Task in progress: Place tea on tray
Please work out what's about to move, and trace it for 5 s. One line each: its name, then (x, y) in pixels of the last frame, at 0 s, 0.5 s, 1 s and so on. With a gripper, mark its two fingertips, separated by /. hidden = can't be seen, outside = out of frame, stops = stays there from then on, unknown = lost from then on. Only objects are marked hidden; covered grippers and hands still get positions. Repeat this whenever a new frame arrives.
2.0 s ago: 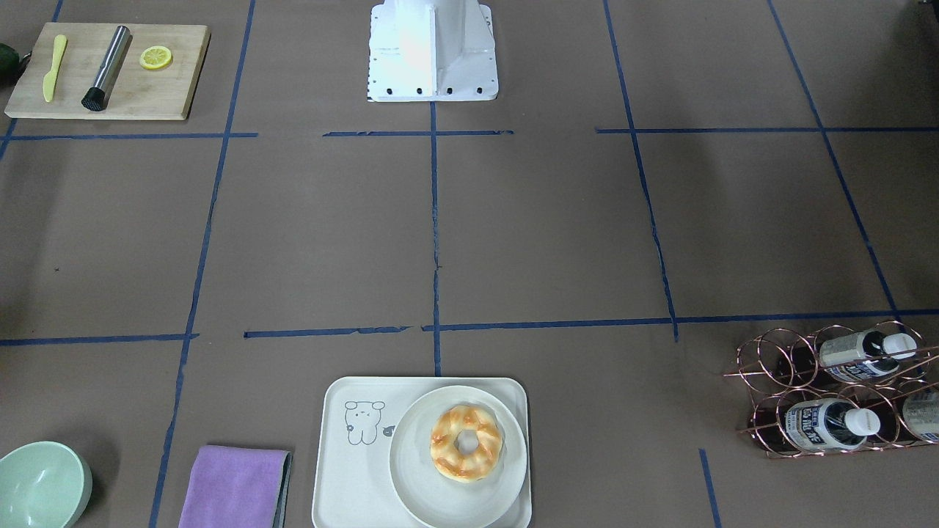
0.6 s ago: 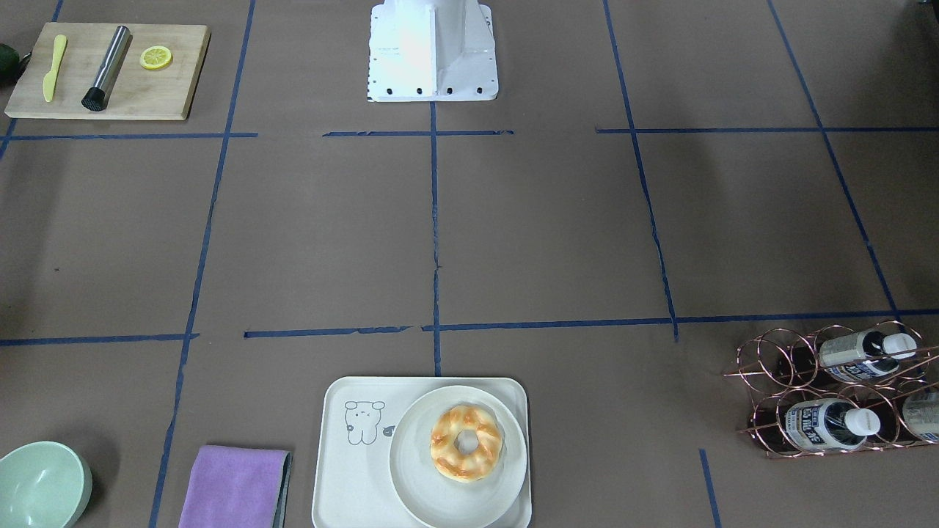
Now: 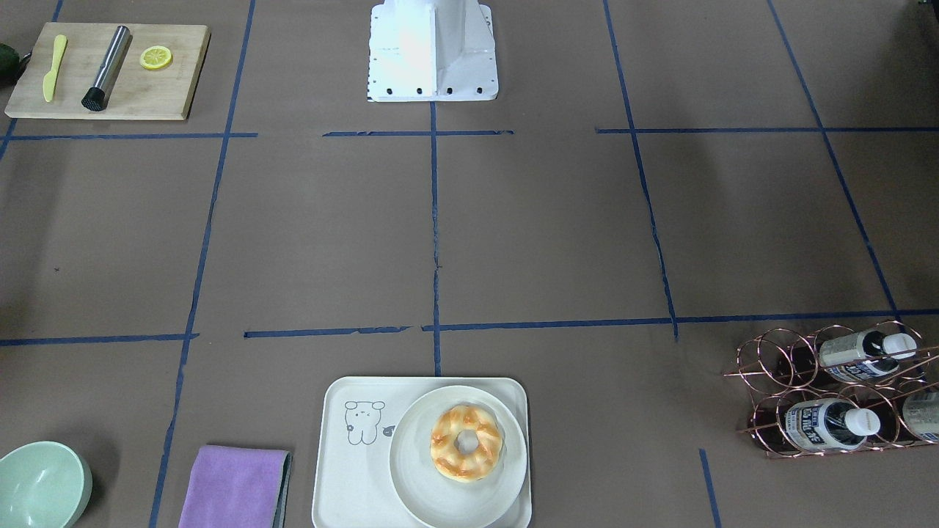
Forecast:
robot's left gripper: outside outside outside outside/(934, 213) outside/(905, 259) outside/(876, 299) (929, 339)/(867, 336) (924, 349)/(869, 346) (914, 353)/(873, 351) stops

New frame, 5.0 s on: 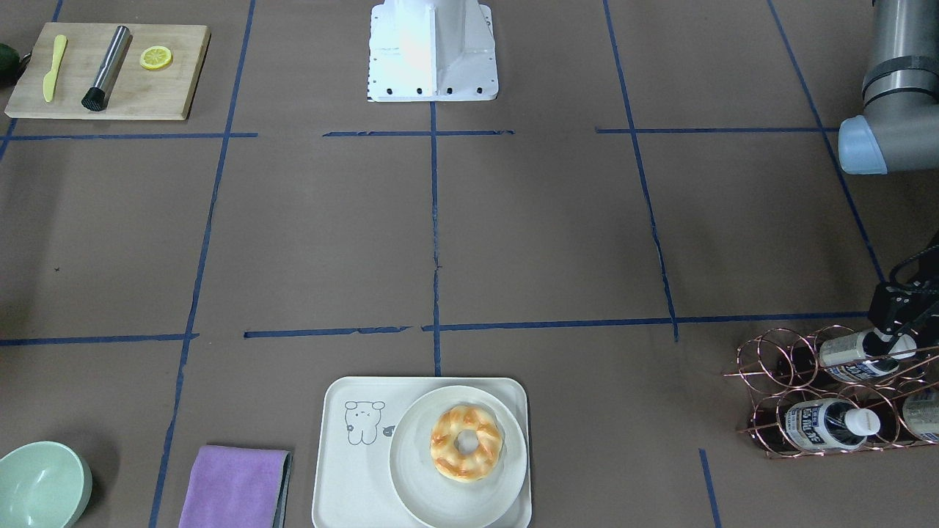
dark tea bottle with white cap: (847, 356) (847, 356) (856, 350) (867, 343) (877, 335) (885, 325) (892, 314) (865, 275) (791, 254) (690, 243) (589, 232)
robot's left gripper: (912, 354)/(875, 352) (905, 354)/(880, 353) (906, 353)/(883, 352) (931, 341)/(908, 340) outside/(938, 327) outside outside outside (881, 211)/(854, 208) (756, 202)/(729, 200) (625, 210)/(601, 208)

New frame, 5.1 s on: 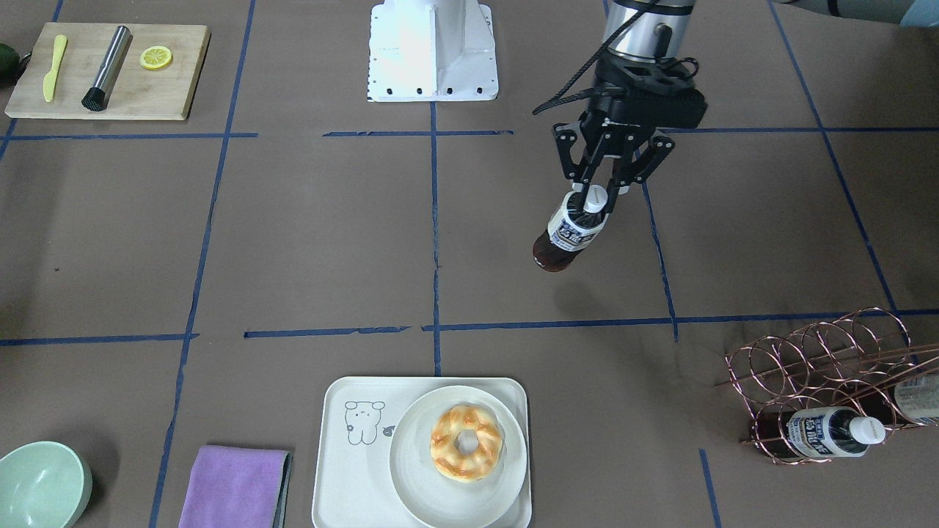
dark tea bottle with white cap: (571, 230) (521, 232) (471, 233) (451, 232) (441, 230) stops
robot's left gripper: (607, 210)/(582, 209) (529, 214)/(505, 213) (486, 215)/(462, 213) (457, 214)/(434, 213) (451, 211)/(428, 210) (468, 206)/(414, 202) (471, 198)/(407, 192) (503, 210)/(435, 204) (610, 227)/(540, 222) (700, 192)/(632, 192) (762, 188)/(695, 189)
robot's right gripper: outside outside outside outside outside outside outside outside outside (53, 223)/outside (202, 205)/(136, 211)

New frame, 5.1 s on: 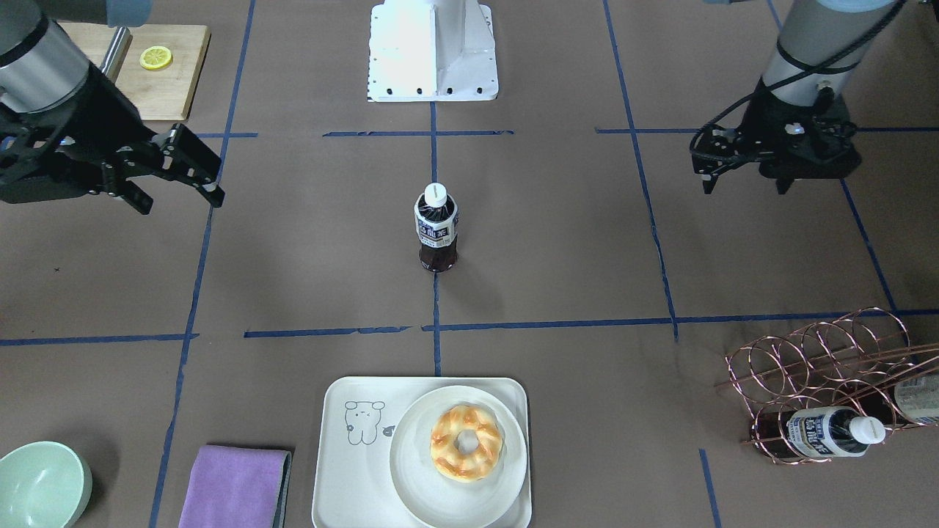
dark tea bottle with white cap: (436, 229) (436, 229) (436, 229) (436, 229) (436, 229) (436, 229) (436, 229) (435, 230) (433, 236) (413, 265) (379, 322)
robot's left gripper: (779, 189)/(712, 189) (873, 190)/(805, 185) (925, 195)/(858, 185) (926, 195)/(865, 185) stops
robot's right gripper: (224, 201)/(158, 207) (321, 181)/(256, 190) (403, 172)/(337, 179) (462, 182)/(396, 184) (469, 183)/(408, 184) (460, 193)/(409, 193) (449, 198)/(419, 198) (445, 201)/(421, 201) (444, 202)/(422, 202) (425, 223)/(401, 223) (389, 298)/(362, 297)

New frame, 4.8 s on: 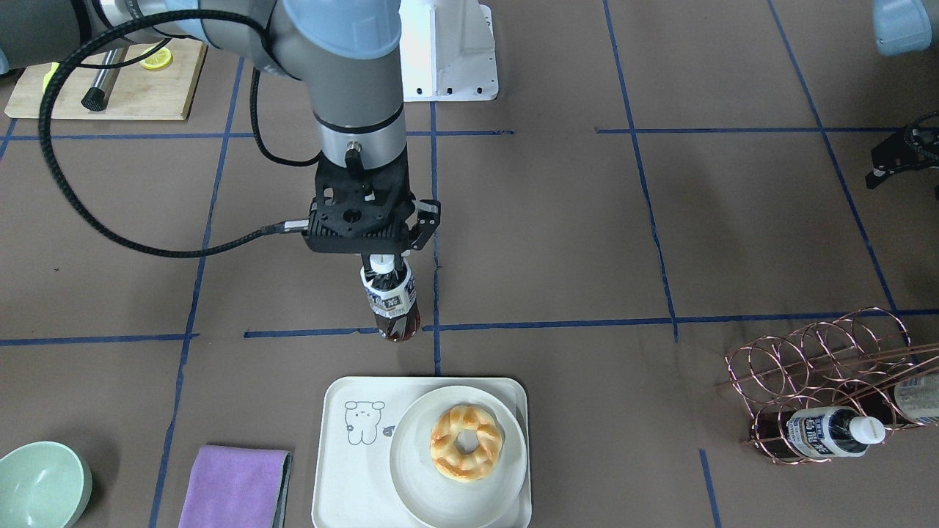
dark tea bottle with white cap: (390, 296) (361, 363) (341, 415) (345, 435) (348, 453) (352, 452) stops
robot's left gripper: (931, 194)/(869, 183) (932, 193)/(870, 182) (934, 191)/(872, 179) (936, 189)/(874, 178) (936, 189)/(875, 178) (937, 189)/(875, 178) (937, 190)/(875, 178) (937, 190)/(875, 178) (937, 190)/(875, 179) outside/(885, 178) outside/(915, 180)
robot's right gripper: (398, 262)/(372, 262) (368, 347)/(339, 347) (332, 403)/(302, 403) (337, 421)/(307, 421) (342, 437)/(314, 437) (347, 439)/(318, 439) (359, 434)/(318, 436) (383, 429)/(305, 434) (321, 403)/(239, 410) (138, 311)/(52, 328) outside

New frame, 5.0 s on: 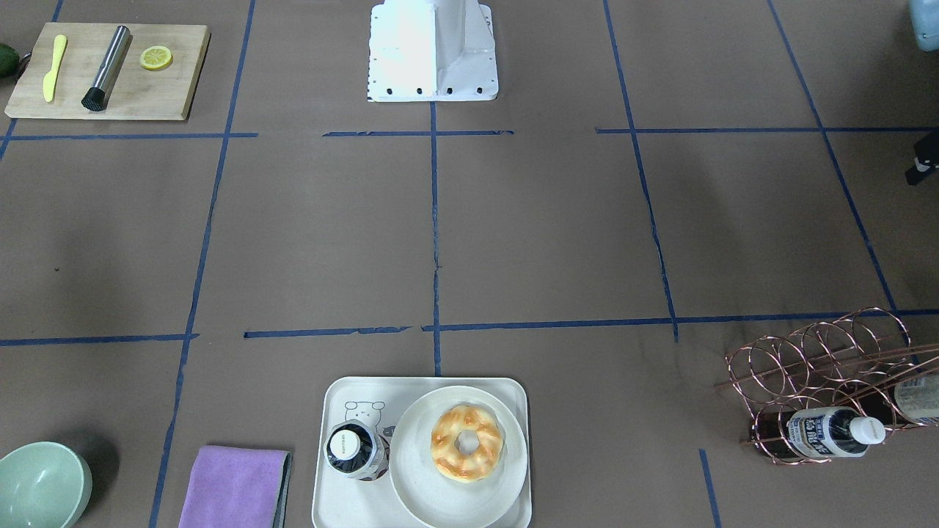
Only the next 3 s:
robot's left gripper: outside/(909, 180) outside stops

